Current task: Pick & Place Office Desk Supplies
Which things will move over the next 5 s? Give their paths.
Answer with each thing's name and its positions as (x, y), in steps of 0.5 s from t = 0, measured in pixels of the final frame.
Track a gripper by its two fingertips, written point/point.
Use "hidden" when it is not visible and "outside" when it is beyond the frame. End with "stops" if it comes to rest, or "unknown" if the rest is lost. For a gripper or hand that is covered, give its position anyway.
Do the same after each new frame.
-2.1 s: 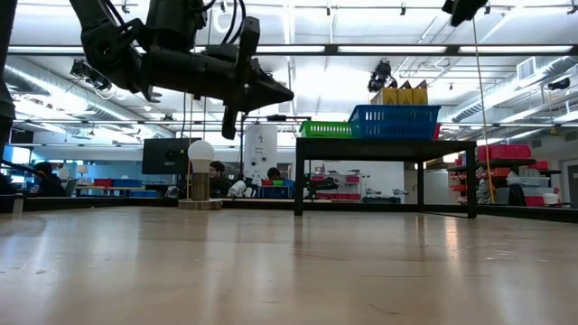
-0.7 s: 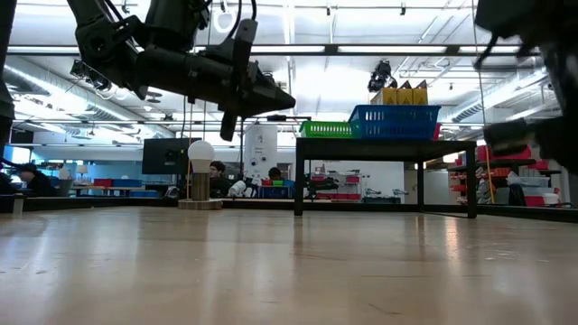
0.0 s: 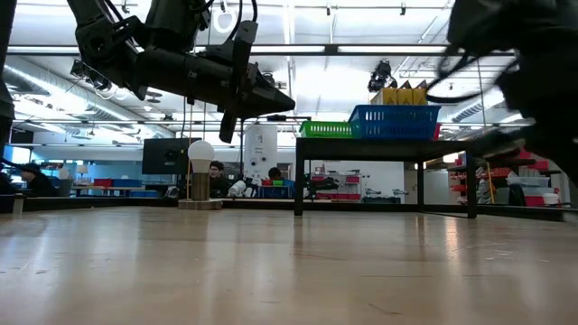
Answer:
yellow and green snack package: (517, 143) (483, 139) (399, 70) (366, 48) (350, 42) (352, 24) (354, 6) (349, 4) (345, 1) (345, 3) (354, 37)
robot's left gripper: (294, 105)/(295, 104) (295, 104)/(296, 103) (309, 69)/(309, 48) (328, 67)/(339, 21) (328, 65)/(338, 23) (327, 41)/(328, 29) (327, 19)/(326, 6) (327, 18)/(326, 5) (326, 18)/(325, 6) (302, 50)/(305, 34) (279, 91)/(285, 79)
robot's right gripper: outside (478, 154)/(478, 154) (398, 55)/(399, 56) (382, 51)/(383, 52) (370, 45)/(371, 46) (364, 29)/(370, 36) outside/(382, 6) outside/(357, 7) outside outside (364, 49)/(371, 54)

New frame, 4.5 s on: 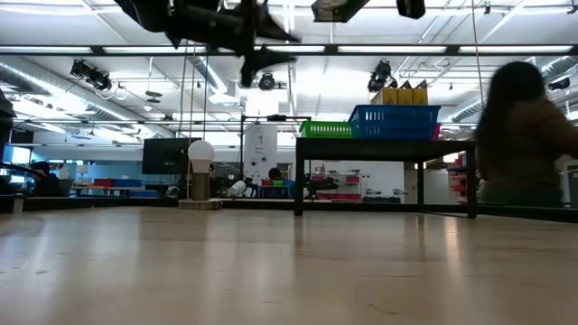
yellow and green snack package: (345, 3) (354, 37) (362, 71) (370, 100) (370, 107) stops
robot's left gripper: (302, 50)/(305, 34) (279, 91)/(285, 79) (277, 98)/(281, 89) (278, 96)/(282, 87) (279, 86)/(281, 82) (248, 63)/(248, 62) (243, 62)/(243, 59) (243, 63)/(243, 61) (241, 64)/(241, 63) (198, 62)/(198, 60) (186, 65)/(185, 63)
robot's right gripper: outside (364, 49)/(371, 54) (366, 80)/(375, 81) (363, 81)/(376, 83) (361, 71)/(372, 73) (326, 28)/(327, 28) (357, 17)/(357, 18) (423, 27)/(423, 29) (452, 53)/(451, 54) (450, 75)/(450, 76) (450, 75)/(450, 76)

